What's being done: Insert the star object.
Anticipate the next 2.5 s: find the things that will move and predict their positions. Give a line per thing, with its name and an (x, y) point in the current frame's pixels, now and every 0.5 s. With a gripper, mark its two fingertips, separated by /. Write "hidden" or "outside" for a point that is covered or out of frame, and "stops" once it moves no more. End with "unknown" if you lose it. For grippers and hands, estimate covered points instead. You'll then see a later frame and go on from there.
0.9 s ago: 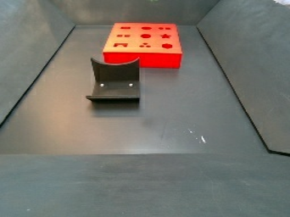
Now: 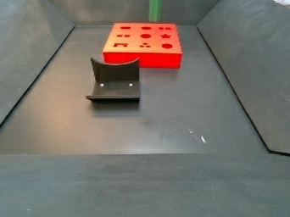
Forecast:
green star peg: (155, 10) (161, 14) (166, 17) (169, 18) (168, 19) (163, 21)
robot gripper: outside outside outside outside (164, 8)/(174, 5) (159, 16)/(169, 13)

